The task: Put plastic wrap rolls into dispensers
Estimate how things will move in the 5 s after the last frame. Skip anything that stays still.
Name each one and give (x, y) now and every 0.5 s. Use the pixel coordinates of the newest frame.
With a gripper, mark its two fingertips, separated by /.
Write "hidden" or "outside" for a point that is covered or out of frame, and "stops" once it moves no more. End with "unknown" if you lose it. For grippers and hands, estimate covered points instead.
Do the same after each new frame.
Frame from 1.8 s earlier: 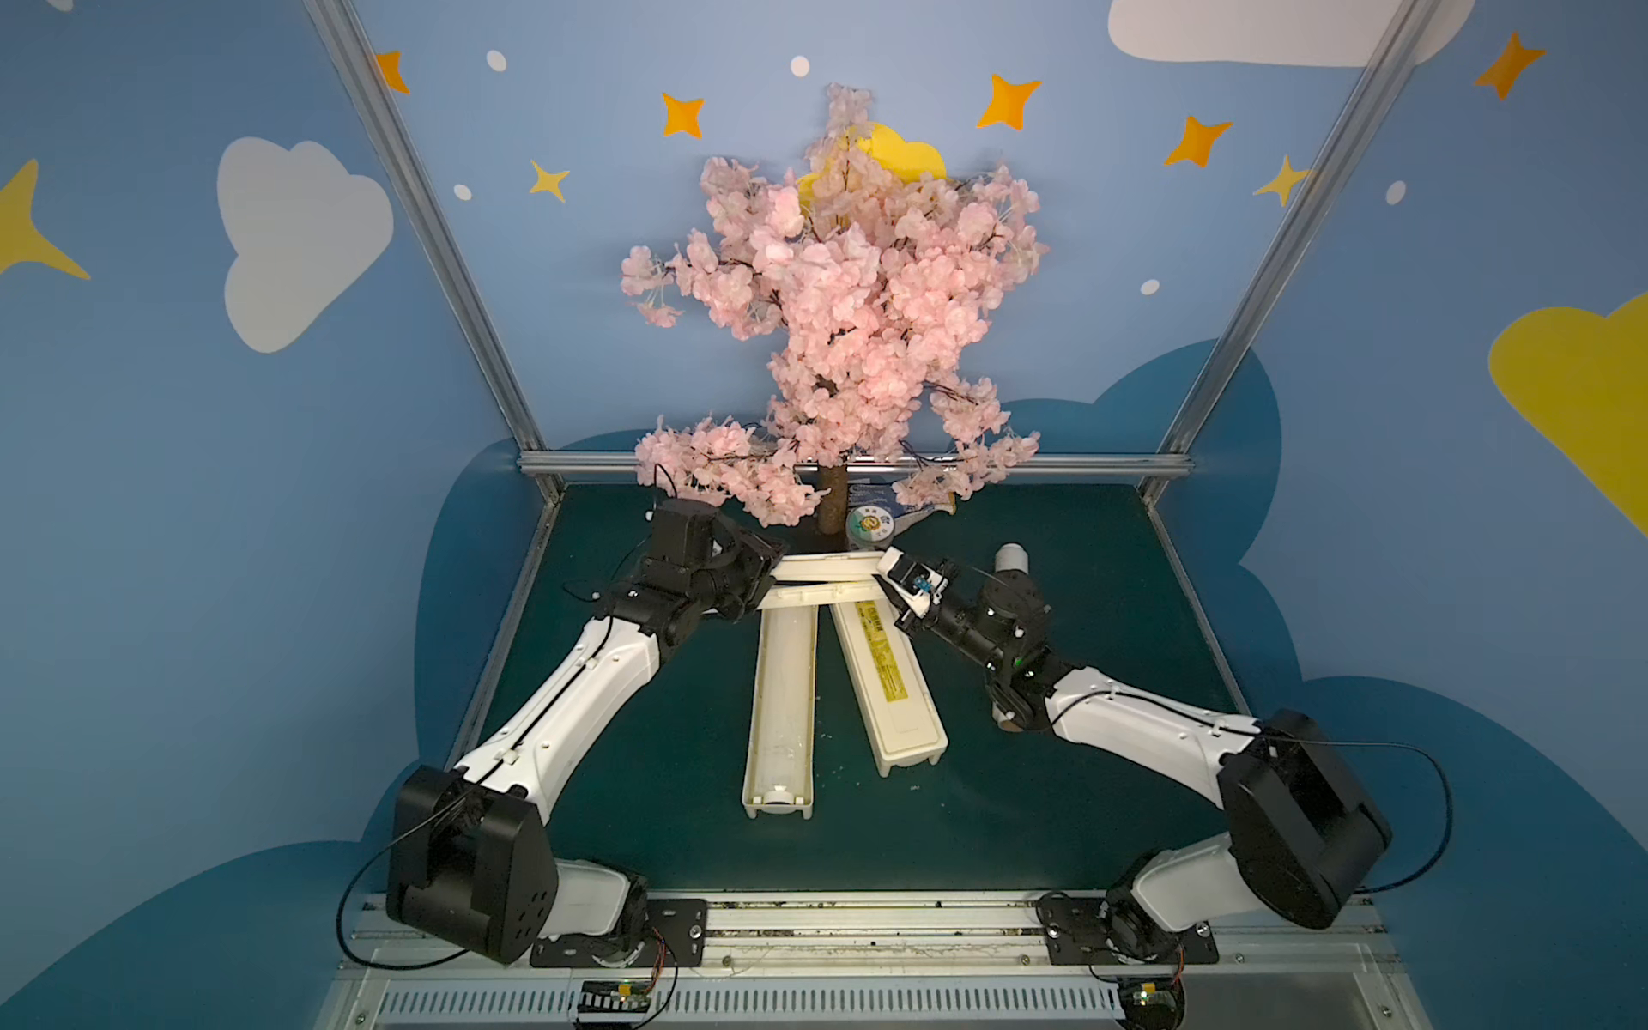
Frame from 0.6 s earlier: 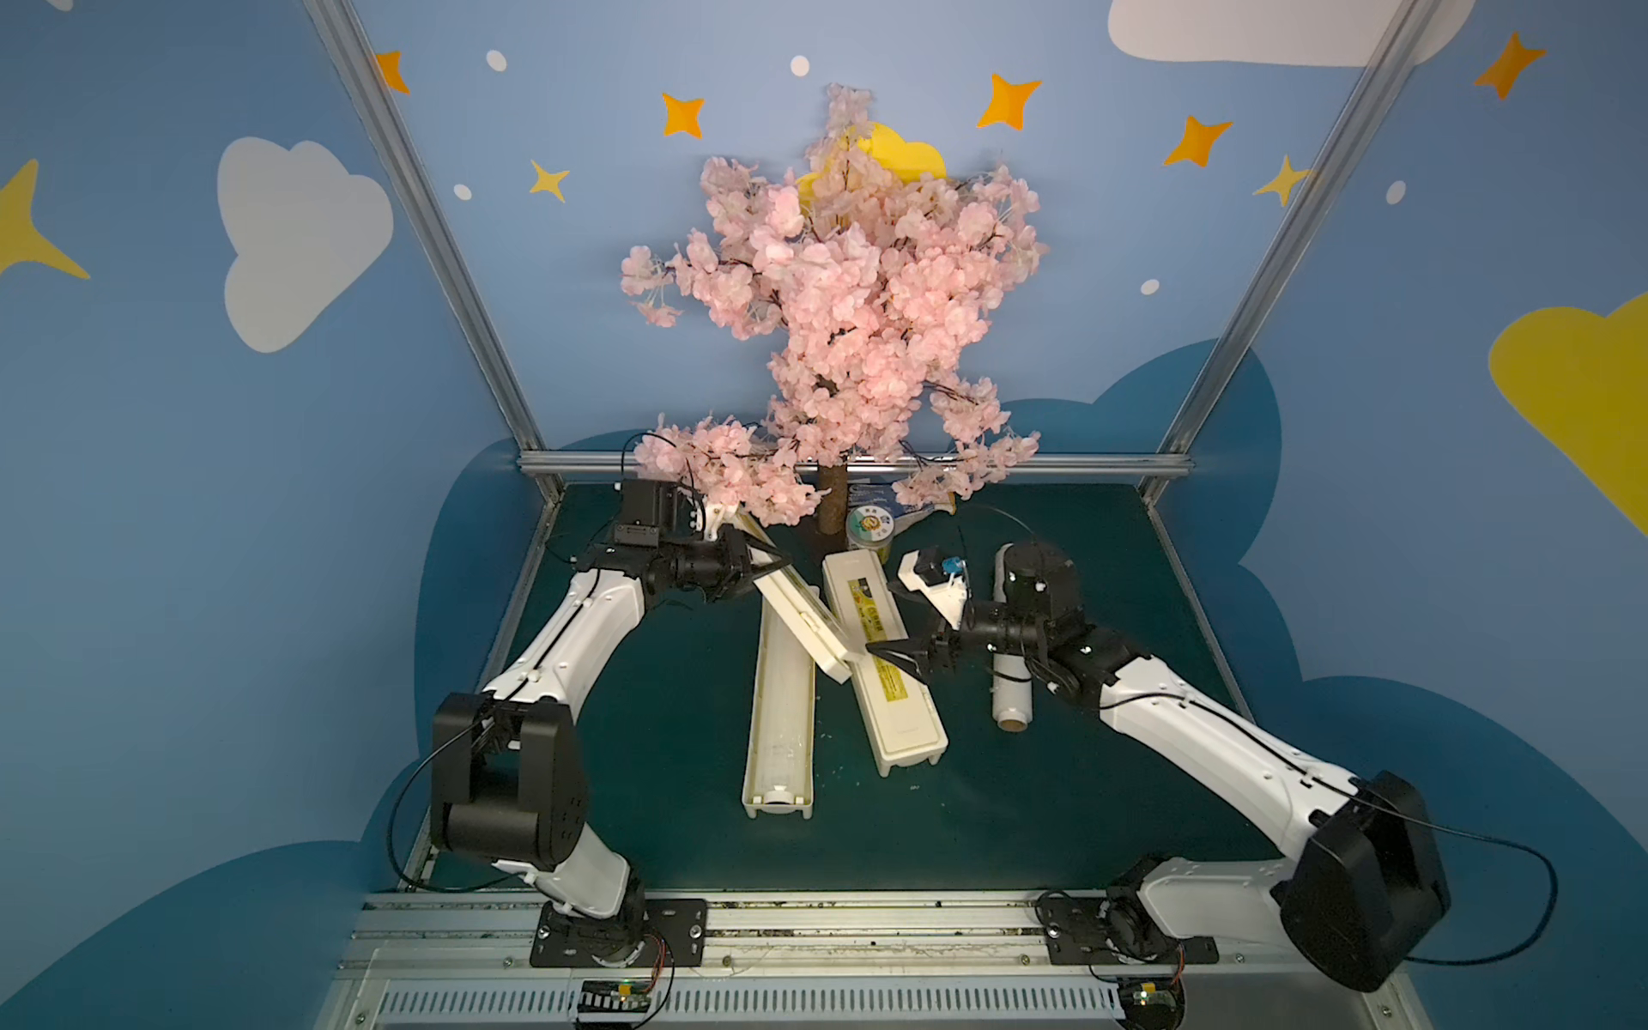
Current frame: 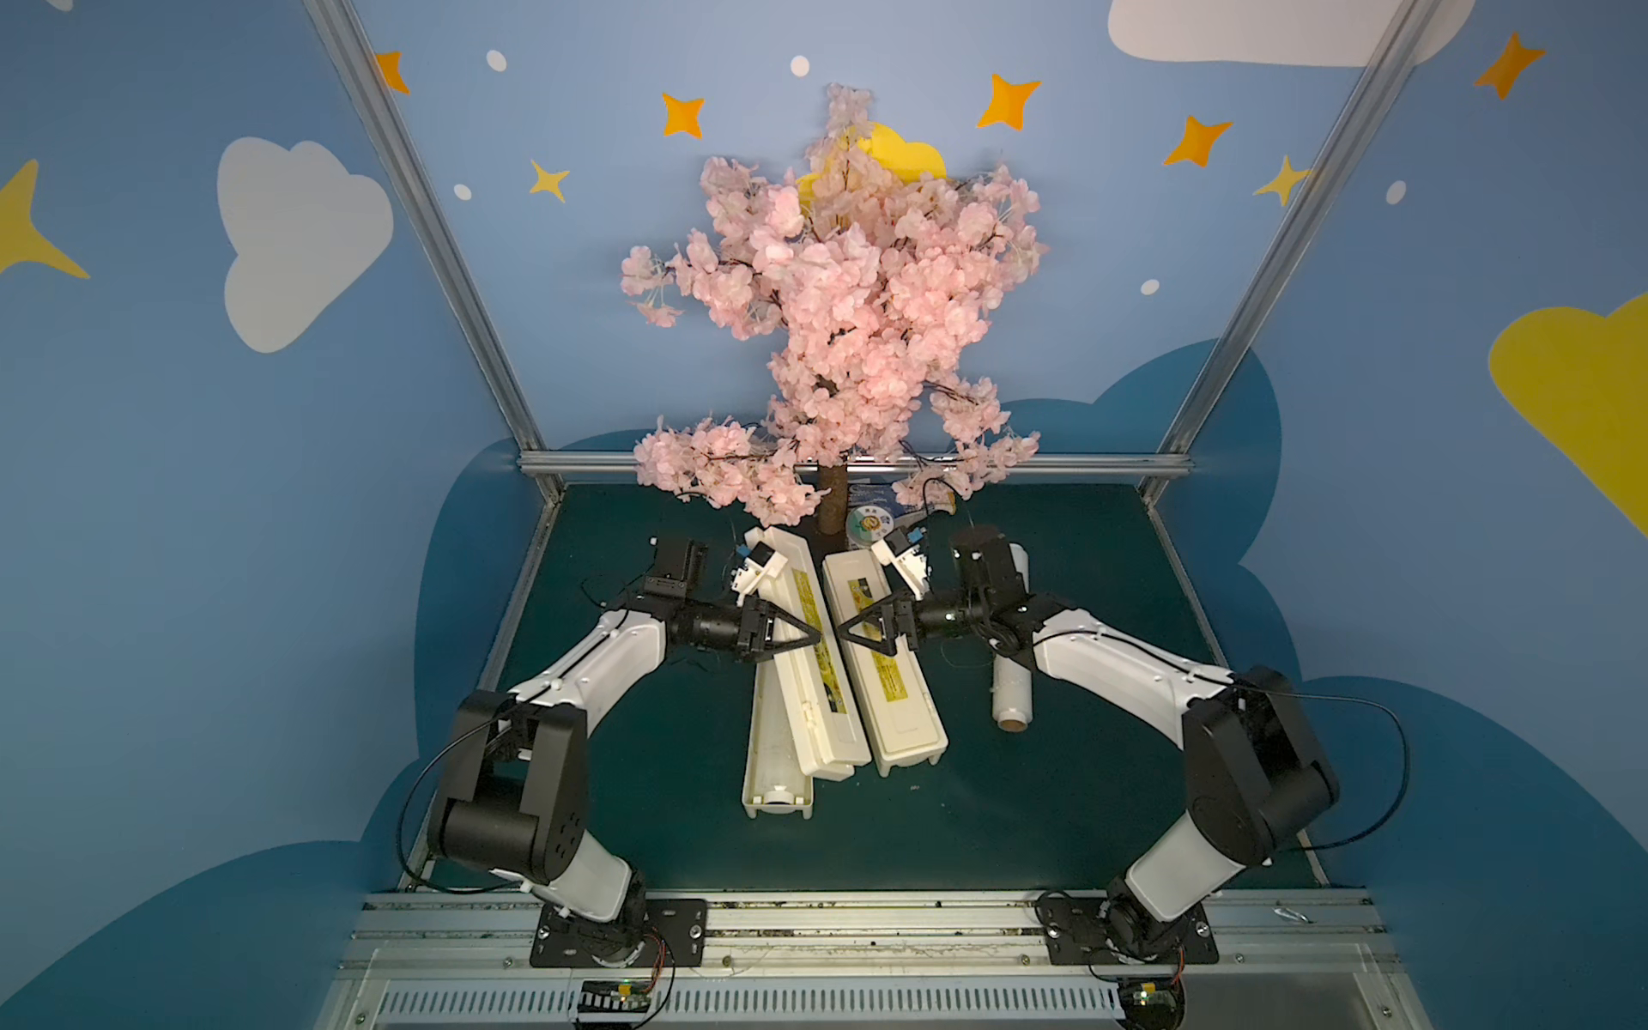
cream dispenser lid with yellow label: (809, 651) (806, 664) (784, 670) stops
robot's left gripper: (814, 640)/(818, 637) (814, 656)/(817, 653) (796, 665)/(806, 659) (764, 675)/(796, 670) (763, 679)/(799, 676) (748, 684)/(781, 682) (758, 678)/(775, 674) (756, 678)/(774, 673) (750, 684)/(773, 679) (751, 685)/(768, 677) (747, 683)/(760, 672)
robot's right gripper: (840, 631)/(860, 616) (810, 664)/(833, 654) (793, 684)/(814, 674) (789, 685)/(813, 674) (796, 686)/(820, 675) (796, 683)/(822, 674) (794, 675)/(819, 669) (793, 676)/(814, 673) (789, 680)/(809, 675) (787, 691)/(809, 685) (784, 694)/(808, 689)

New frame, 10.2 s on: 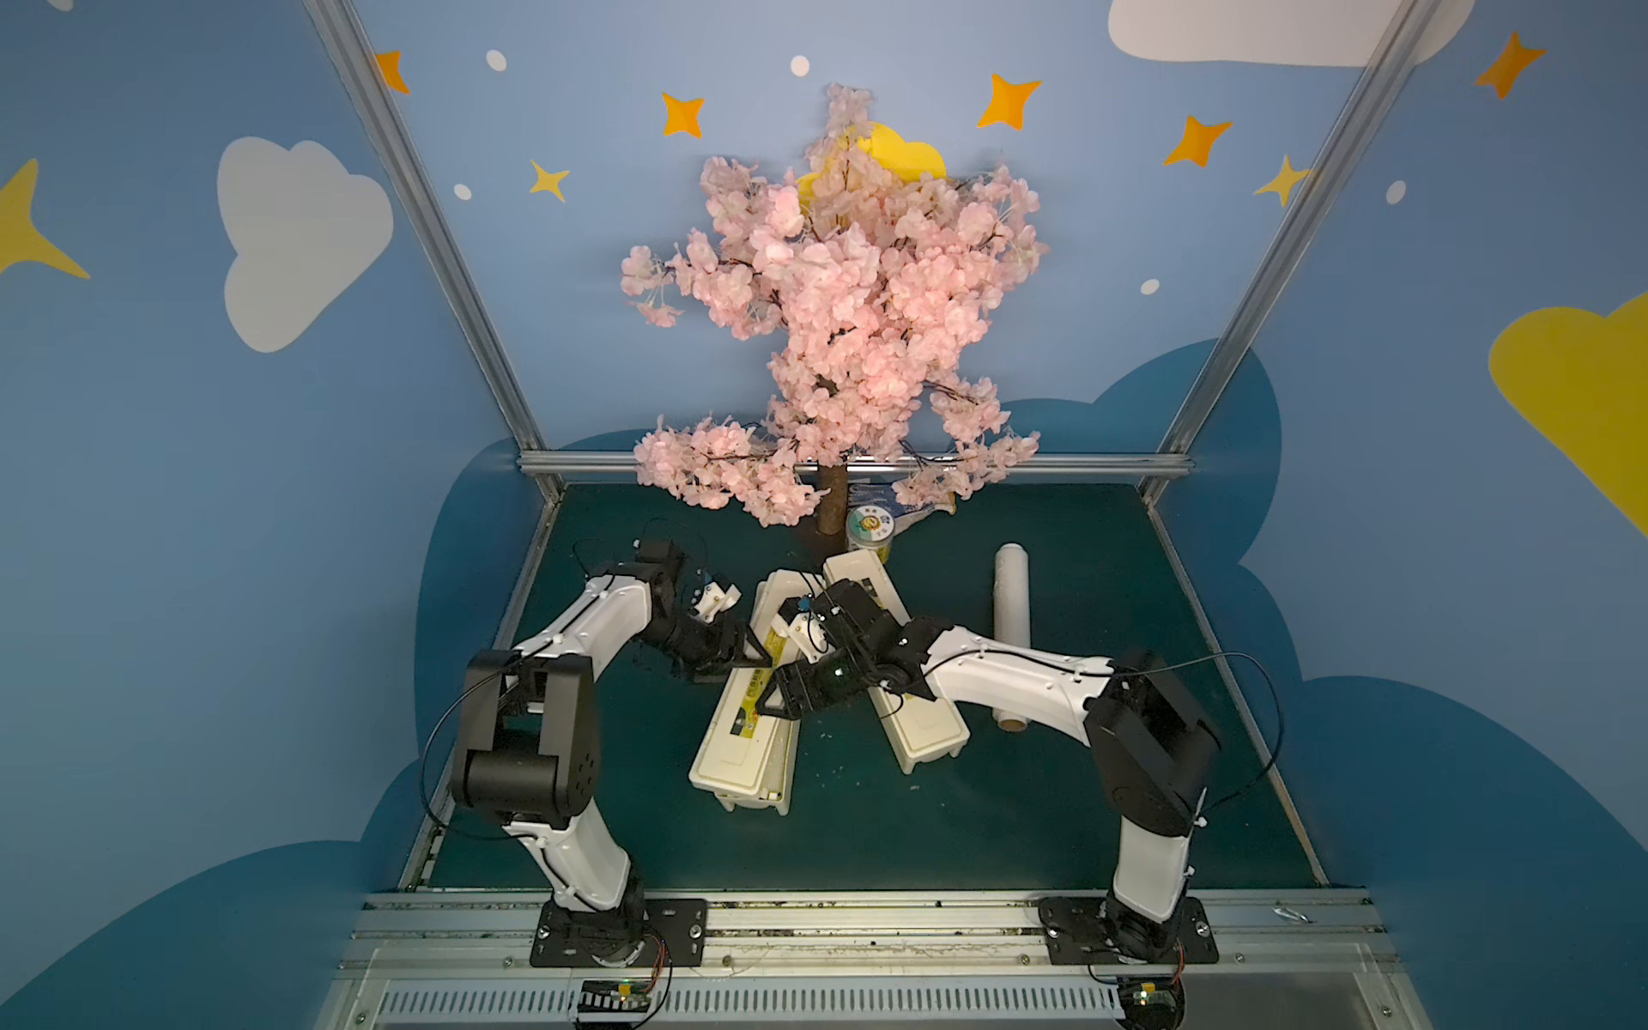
robot's left gripper: (739, 677)/(769, 666) (744, 693)/(773, 681) (737, 681)/(774, 667) (732, 678)/(777, 659) (727, 666)/(770, 644) (741, 669)/(771, 645) (752, 666)/(777, 639) (742, 678)/(780, 645) (729, 679)/(770, 649) (731, 723)/(768, 695) (750, 725)/(781, 703)
robot's right gripper: (757, 709)/(788, 699) (775, 699)/(805, 691) (769, 696)/(799, 687) (767, 692)/(796, 685) (769, 673)/(801, 672) (768, 645)/(796, 653) (771, 615)/(794, 627) (761, 631)/(784, 639) (763, 635)/(790, 640) (773, 666)/(801, 669) (782, 678)/(807, 680)

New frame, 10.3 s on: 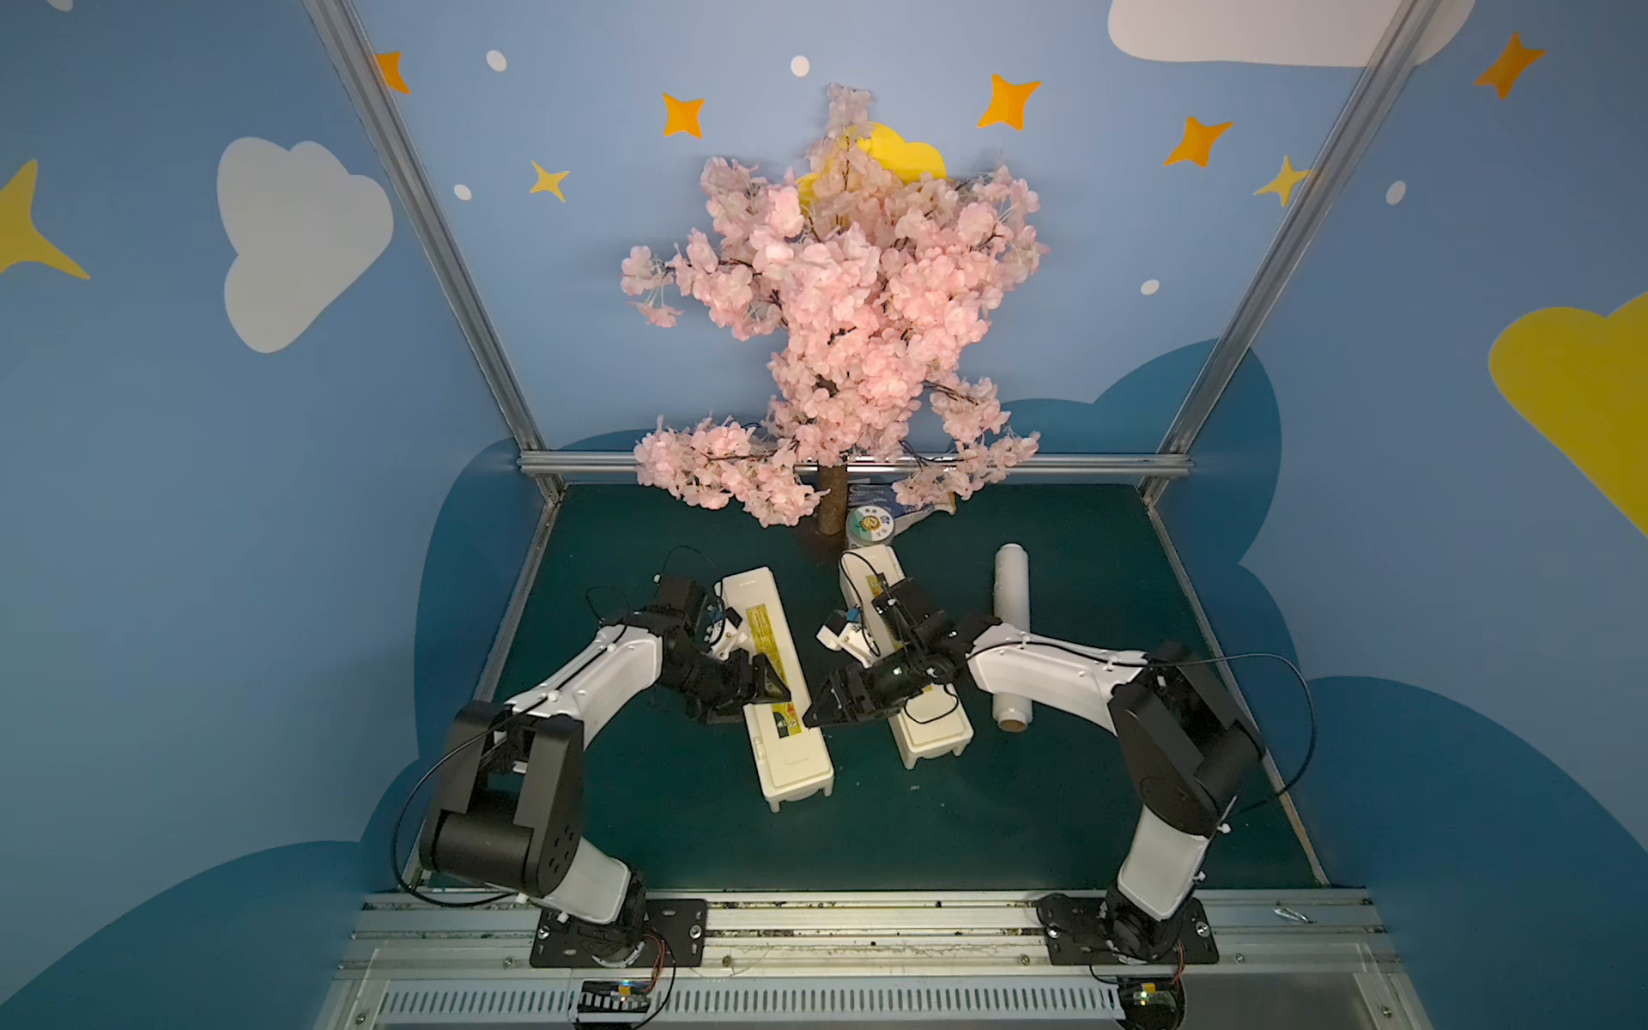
robot's left gripper: (751, 714)/(788, 699) (752, 713)/(790, 698) (752, 713)/(793, 695) (753, 712)/(795, 693) (760, 706)/(801, 687) (759, 711)/(800, 692) (760, 704)/(806, 687) (735, 643)/(777, 623) (754, 635)/(783, 614) (744, 637)/(769, 615) (745, 622)/(762, 606)
robot's right gripper: (806, 722)/(834, 717) (811, 754)/(834, 744) (810, 760)/(826, 755) (810, 754)/(823, 755) (806, 760)/(818, 762) (794, 747)/(813, 749) (812, 666)/(838, 666) (784, 606)/(807, 610) (784, 597)/(801, 604) (776, 603)/(789, 609) (778, 610)/(794, 616)

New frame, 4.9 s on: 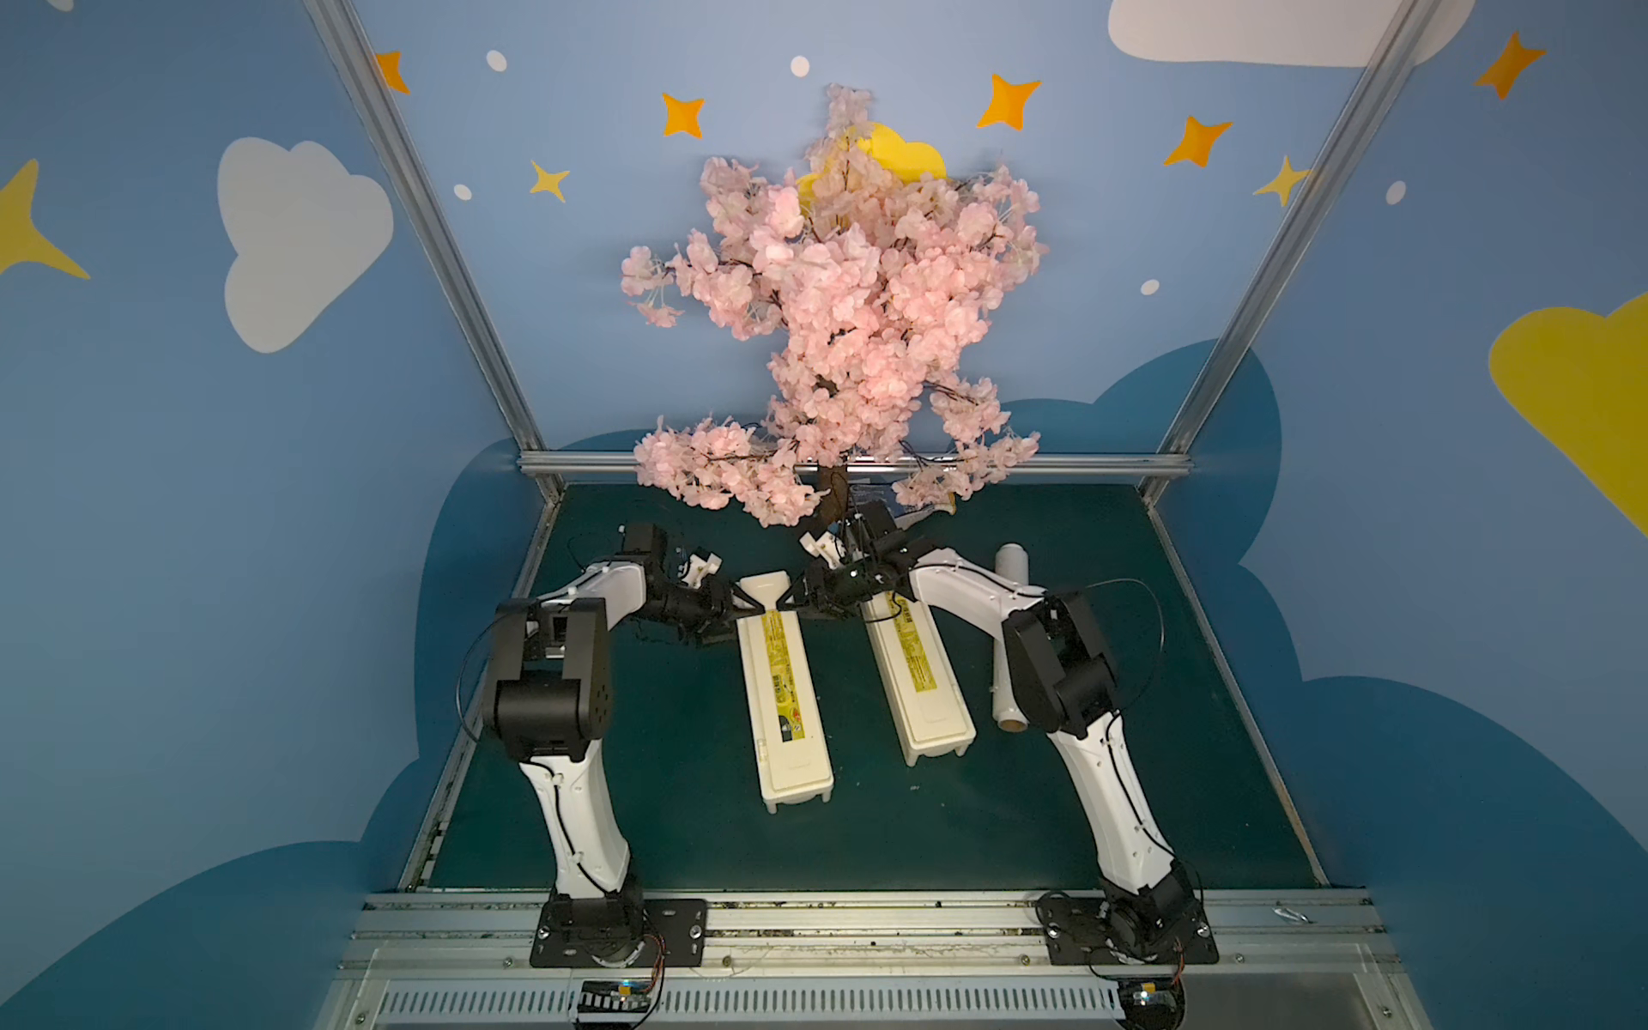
cream dispenser lid with yellow label: (783, 682) (783, 681) (784, 680) (785, 680) (785, 680) (787, 680) (785, 679) (770, 679) (743, 682) (716, 686) (706, 688)
robot's left gripper: (744, 631)/(763, 613) (743, 608)/(778, 590) (750, 614)/(809, 609) (750, 673)/(805, 665) (756, 672)/(810, 667) (760, 670)/(806, 667) (768, 670)/(813, 667) (759, 669)/(798, 661) (740, 663)/(780, 649) (678, 583)/(734, 576) (721, 590)/(774, 583)
robot's right gripper: (777, 608)/(792, 614) (784, 614)/(804, 621) (816, 572)/(850, 566) (862, 592)/(895, 588) (861, 590)/(890, 588) (866, 596)/(890, 596) (853, 616)/(865, 616) (803, 637)/(809, 637) (774, 636)/(781, 636) (715, 634)/(721, 632) (800, 610)/(843, 591)

